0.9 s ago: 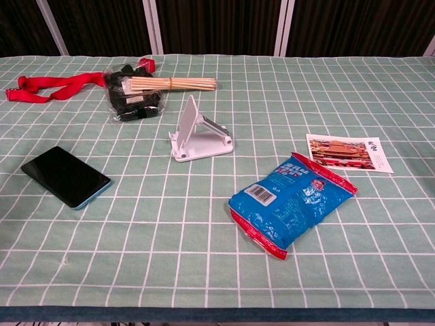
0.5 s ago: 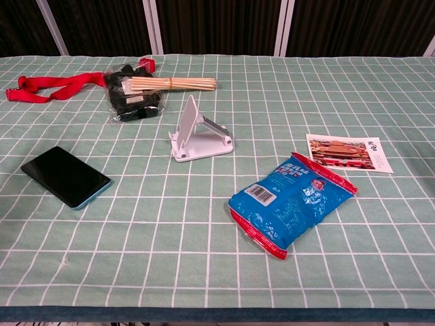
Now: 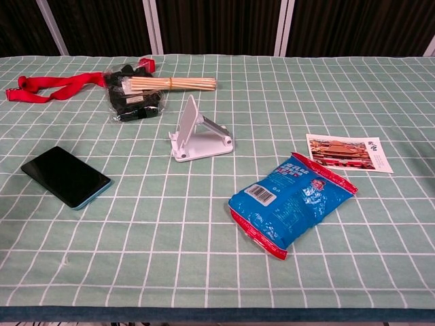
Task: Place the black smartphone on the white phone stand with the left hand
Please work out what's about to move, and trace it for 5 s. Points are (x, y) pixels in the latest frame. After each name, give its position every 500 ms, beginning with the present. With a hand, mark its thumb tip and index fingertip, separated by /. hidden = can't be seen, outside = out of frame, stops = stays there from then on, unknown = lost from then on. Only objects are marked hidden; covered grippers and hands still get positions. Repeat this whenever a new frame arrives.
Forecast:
black smartphone: (66, 177) (66, 177) (66, 177) (66, 177) (66, 177) (66, 177) (68, 178) (72, 164) (87, 128) (127, 99) (170, 83)
left robot hand: outside (0, 163)/(46, 108) (25, 185)/(76, 138) (42, 195)/(91, 153) (50, 197)/(94, 160) (54, 197)/(92, 165) (56, 197)/(92, 167) (57, 184)/(92, 152) (75, 148)/(103, 115) (123, 120)/(136, 86) (175, 97)/(174, 69)

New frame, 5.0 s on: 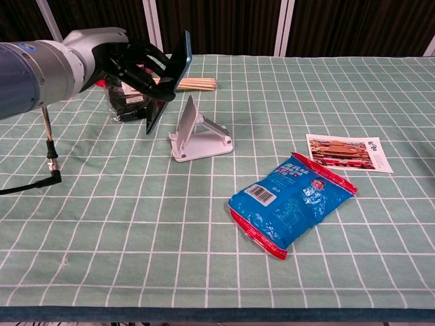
black smartphone: (169, 82) (186, 91) (191, 94) (191, 100) (190, 103) stops
left robot hand: (174, 96)/(173, 69) (192, 98)/(188, 76) (198, 101)/(192, 79) (198, 107)/(192, 85) (196, 111)/(191, 88) (196, 113)/(191, 89) (193, 116)/(188, 88) (189, 120)/(181, 84) (179, 122)/(171, 78) (88, 117)/(92, 46) outside

